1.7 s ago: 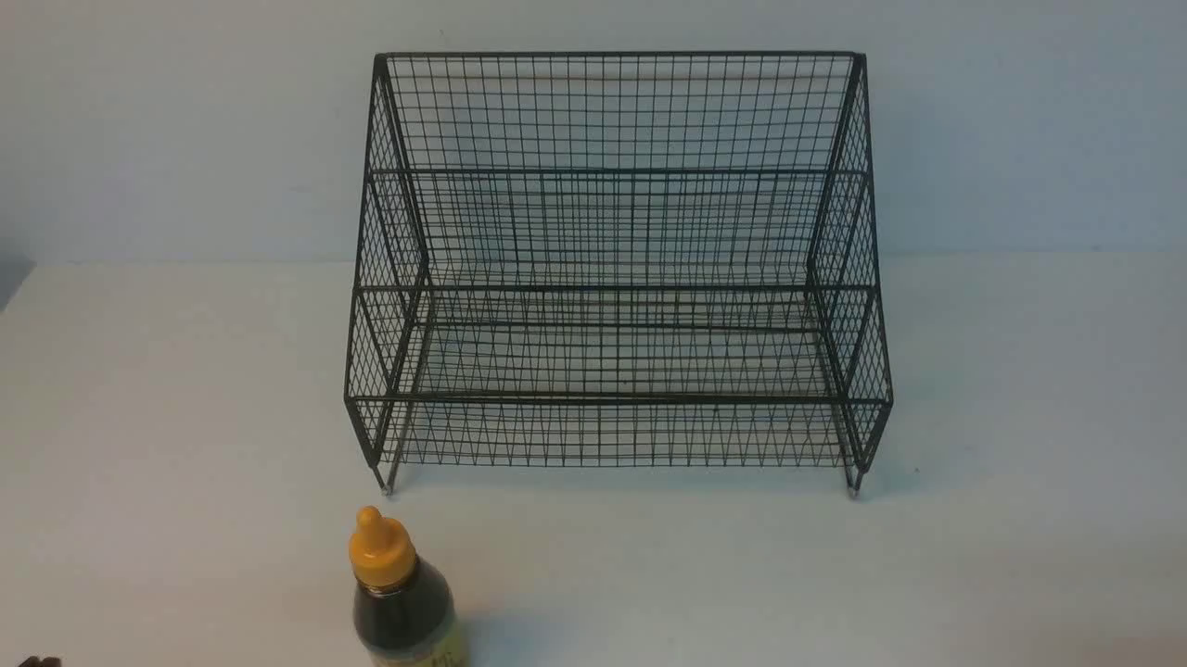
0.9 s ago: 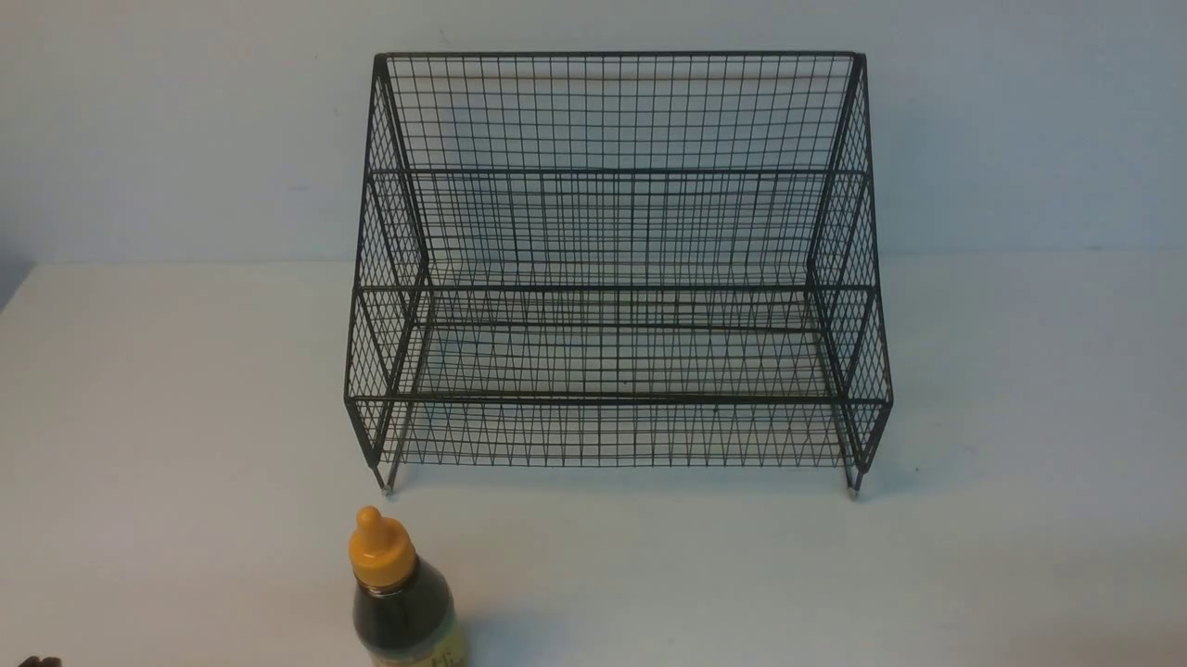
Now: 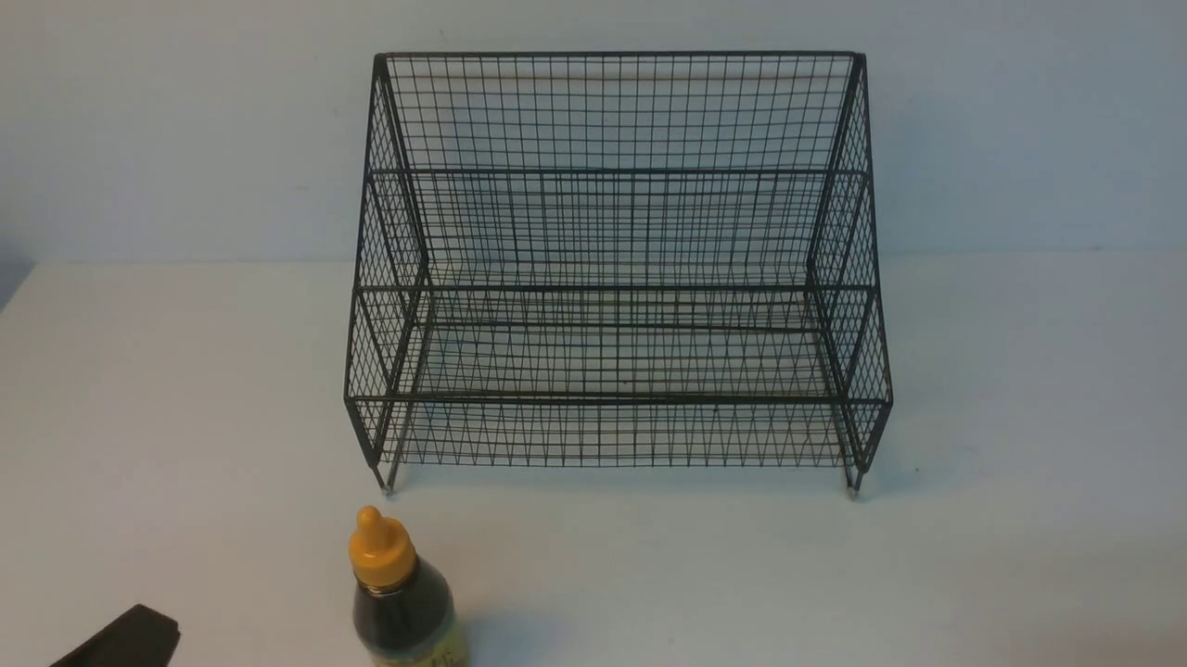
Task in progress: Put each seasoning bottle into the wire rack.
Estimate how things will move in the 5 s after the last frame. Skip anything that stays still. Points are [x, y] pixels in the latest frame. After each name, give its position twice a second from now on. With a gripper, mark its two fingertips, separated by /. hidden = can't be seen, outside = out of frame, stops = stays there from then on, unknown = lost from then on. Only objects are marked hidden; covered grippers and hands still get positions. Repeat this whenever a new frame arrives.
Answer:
dark sauce bottle with orange cap: [406, 615] [406, 615] [406, 615] [406, 615] [406, 615] [406, 615] [394, 609] [369, 448] [341, 248] [419, 274] [423, 296]
robot's left gripper: [132, 619]/[132, 619] [77, 548]/[77, 548] [153, 484]/[204, 496] [241, 494]/[331, 492] [329, 537]/[430, 555] [350, 521]/[446, 544] [365, 552]/[427, 567] [359, 409]/[411, 421] [335, 142]/[392, 154] [428, 185]/[476, 196] [430, 209]/[476, 222]

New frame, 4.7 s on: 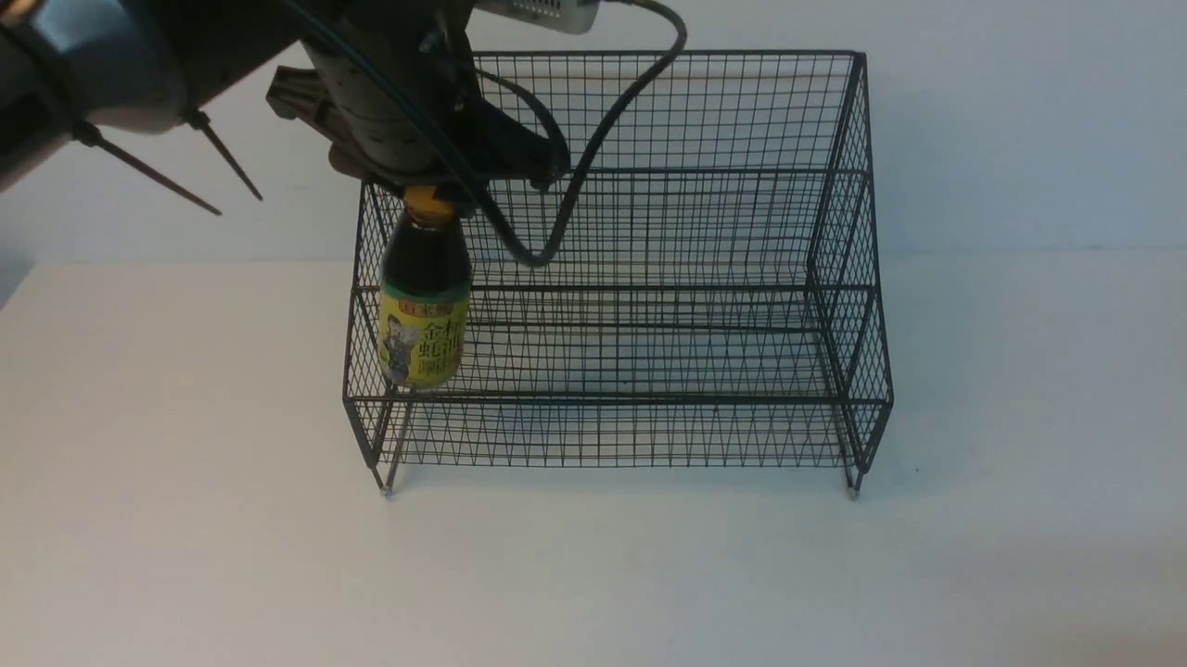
dark sauce bottle with orange cap: [425, 289] [422, 301] [420, 312] [422, 341] [425, 358] stops
robot's left gripper: [437, 195]/[484, 208] [429, 208]/[476, 218] [412, 223]/[458, 225] [420, 281]/[463, 283] [420, 280]/[464, 282] [345, 159]/[446, 164] [2, 56]/[6, 57] [12, 514]/[12, 514] [106, 597]/[106, 597] [56, 626]/[56, 626] outside

